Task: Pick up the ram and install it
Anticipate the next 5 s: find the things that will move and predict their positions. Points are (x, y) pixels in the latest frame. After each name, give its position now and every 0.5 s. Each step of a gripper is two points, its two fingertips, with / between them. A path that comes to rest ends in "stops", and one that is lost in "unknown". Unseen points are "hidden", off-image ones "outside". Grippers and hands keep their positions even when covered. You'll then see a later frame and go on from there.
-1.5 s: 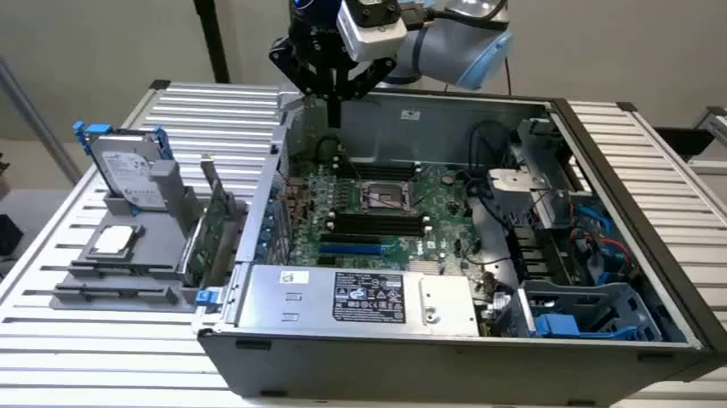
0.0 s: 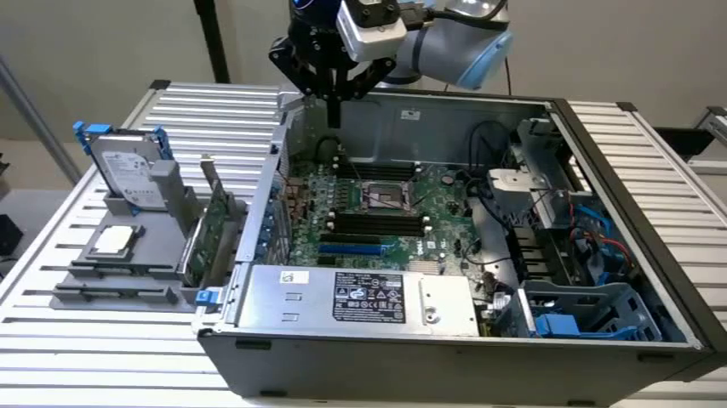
gripper: (334, 123)/(334, 123) (329, 125)/(329, 125) (316, 128)/(316, 128) (298, 130)/(298, 130) (279, 133)/(279, 133) (258, 137)/(258, 137) (236, 141)/(236, 141) (215, 146)/(215, 146) (193, 151)/(193, 151) (170, 156)/(170, 156) (148, 161)/(148, 161)

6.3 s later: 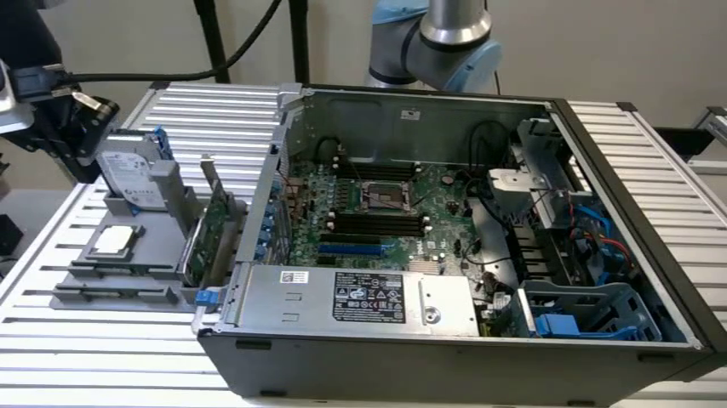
gripper: (93, 177)/(93, 177) (77, 183)/(77, 183) (74, 187)/(74, 187) stops

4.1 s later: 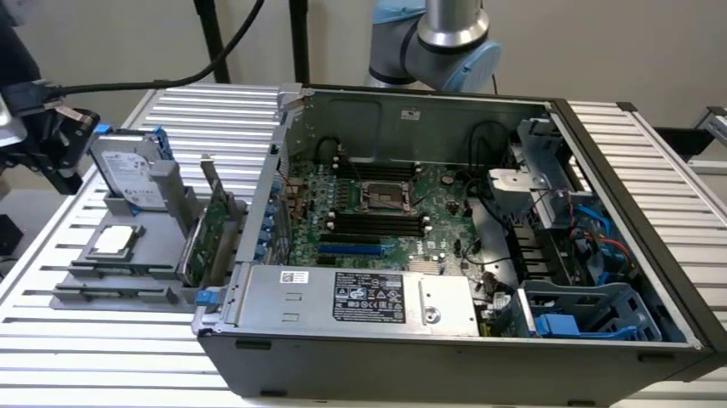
gripper: (73, 189)/(73, 189) (72, 190)/(72, 190) (73, 191)/(73, 191) (73, 192)/(73, 192) (73, 194)/(73, 194) (74, 196)/(74, 196) (74, 199)/(74, 199) (75, 201)/(75, 201) (75, 203)/(75, 203) stops

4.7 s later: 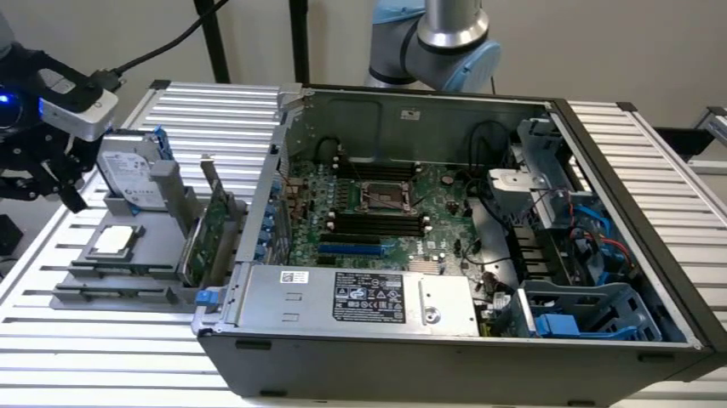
gripper: (77, 207)/(77, 207) (77, 209)/(77, 209) (78, 211)/(78, 211) (79, 214)/(79, 214) (80, 217)/(80, 217) (81, 220)/(81, 220) (83, 223)/(83, 223) (84, 230)/(84, 230) (85, 238)/(85, 238) (86, 245)/(86, 245) (88, 251)/(88, 251)

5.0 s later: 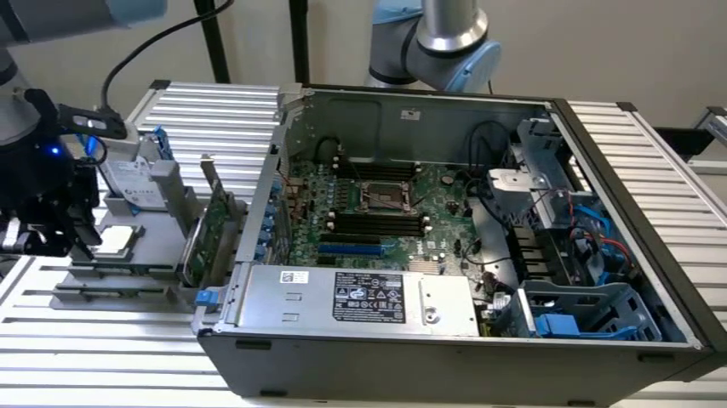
gripper: (88, 251)/(88, 251) (89, 257)/(89, 257) (92, 263)/(92, 263) (95, 268)/(95, 268) (100, 273)/(100, 273) (106, 273)/(103, 281) (117, 249)/(90, 309) (120, 253)/(94, 313) (123, 257)/(98, 316) stops

